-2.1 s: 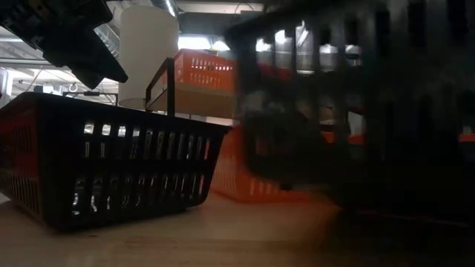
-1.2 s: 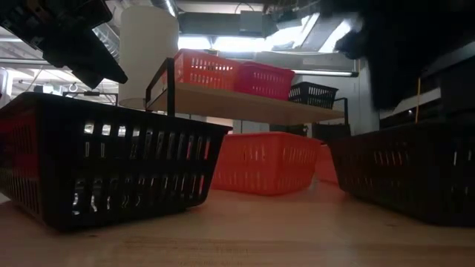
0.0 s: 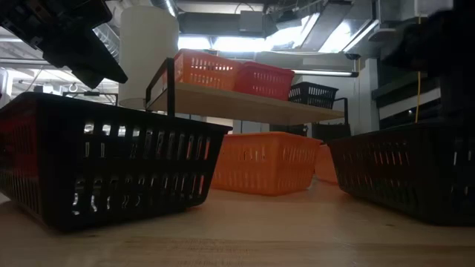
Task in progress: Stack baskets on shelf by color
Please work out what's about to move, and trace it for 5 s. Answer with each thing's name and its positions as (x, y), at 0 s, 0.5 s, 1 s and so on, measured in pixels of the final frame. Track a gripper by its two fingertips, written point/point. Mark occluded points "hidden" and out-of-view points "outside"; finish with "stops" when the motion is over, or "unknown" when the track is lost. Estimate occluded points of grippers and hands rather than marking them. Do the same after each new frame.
black slotted basket: (422, 174) (422, 174) (386, 52) hidden (298, 0) (299, 39) (300, 64) (308, 75) (307, 77) (307, 83) (307, 84)
robot's right gripper: outside/(467, 158) outside (450, 54)/(449, 54) outside outside (301, 31)/(301, 31) (310, 61)/(310, 61) (315, 68)/(315, 68) (314, 67)/(310, 68) (314, 68)/(308, 68) (320, 68)/(315, 68)

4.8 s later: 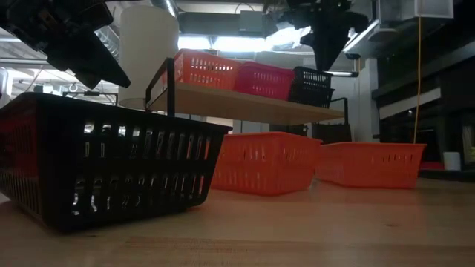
black slotted basket: (307, 84) (307, 84) (307, 86) (306, 92) (305, 95) (305, 95) (305, 95) (310, 93) stops
robot's right gripper: (320, 69)/(315, 70) (312, 65)/(307, 64) (316, 75)/(310, 75) (313, 70)/(308, 69) (318, 74)/(314, 74) (304, 71)/(300, 69) (299, 81)/(296, 80) (311, 86)/(307, 87) (311, 84)/(307, 84) (324, 58)/(322, 58) (366, 12)/(360, 20)

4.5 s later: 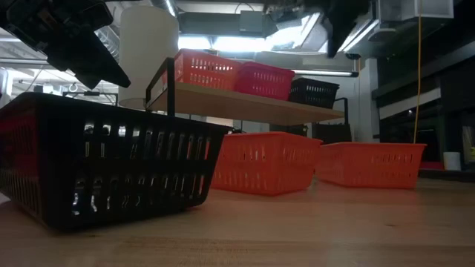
orange slotted basket: (368, 165) (368, 165) (368, 165) (370, 162) (373, 158) (363, 146) (306, 103) (249, 60) (203, 27) (203, 36) (204, 45)
robot's left gripper: (130, 81)/(128, 78) (129, 81)/(127, 78) (129, 81)/(128, 77) (129, 81)/(128, 77) (129, 81)/(128, 77) (129, 81)/(128, 77) (129, 81)/(128, 77) (103, 47)/(97, 41) (87, 15)/(78, 9) (87, 19)/(77, 13) (87, 19)/(77, 13)
robot's right gripper: (324, 58)/(322, 58) (366, 12)/(360, 20) (381, 5)/(372, 12) (378, 137)/(373, 135) (386, 167)/(380, 162) (383, 139)/(383, 139) outside outside (213, 22)/(213, 22) (218, 35)/(218, 35) (221, 38)/(219, 38)

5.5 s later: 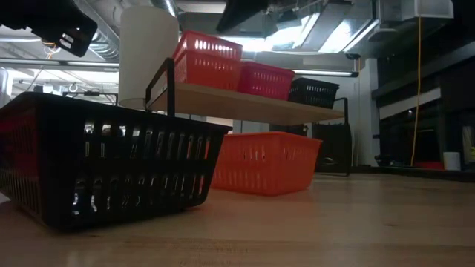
orange slotted basket: (263, 163) (263, 163) (263, 163) (261, 163) (250, 123) (233, 57) (219, 10) (213, 40) (207, 41) (205, 41) (204, 45)
orange slotted basket: (206, 54) (207, 60) (208, 66) (209, 67) (209, 67) (209, 67) (209, 68) (211, 68) (209, 66) stops
robot's right gripper: (221, 32)/(217, 32) (278, 19)/(269, 27) (303, 118)/(288, 119) (294, 151)/(280, 148) (290, 159)/(289, 158) (284, 46)/(284, 46) (234, 0)/outside (225, 40)/(225, 40) (223, 40)/(223, 40) (220, 37)/(220, 37) (221, 38)/(218, 37)

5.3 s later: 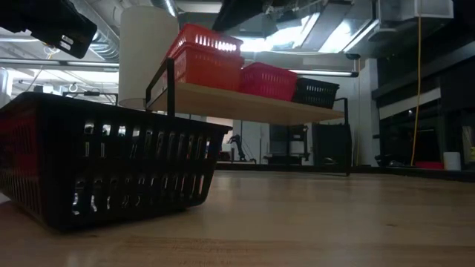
black slotted basket: (104, 161) (104, 161) (104, 161) (104, 161) (240, 165) (340, 169) (367, 171) (377, 172) (393, 172) stops
orange slotted basket: (204, 48) (205, 58) stops
robot's left gripper: (86, 24)/(76, 18) (85, 25)/(76, 19) outside (109, 16)/(108, 14) (143, 180)/(143, 180) (252, 65)/(252, 65) outside (87, 190)/(87, 190) (302, 112)/(302, 112) outside outside
robot's right gripper: (216, 31)/(213, 31) (239, 26)/(235, 29) (397, 52)/(382, 61) (432, 78)/(422, 80) (375, 2)/(374, 3) outside/(374, 0) (385, 6)/(382, 8) outside outside outside (387, 94)/(372, 99)

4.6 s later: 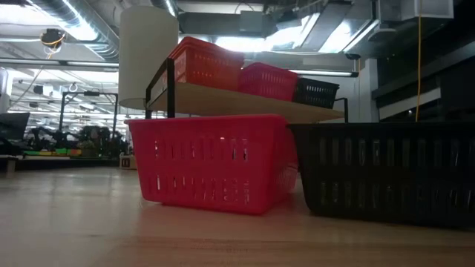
robot's left gripper: outside outside outside (112, 48)/(112, 48) (108, 73)/(108, 73) (95, 69)/(95, 69) (90, 53)/(90, 53) (96, 57)/(96, 57) stops
robot's right gripper: outside/(413, 4) (374, 97)/(360, 102) (342, 74)/(330, 80) (325, 67)/(315, 74) (308, 73)/(302, 79) (310, 75)/(304, 82) (309, 73)/(304, 81) (313, 73)/(307, 81) (327, 70)/(316, 87) (373, 116)/(350, 130) (383, 187)/(363, 180)

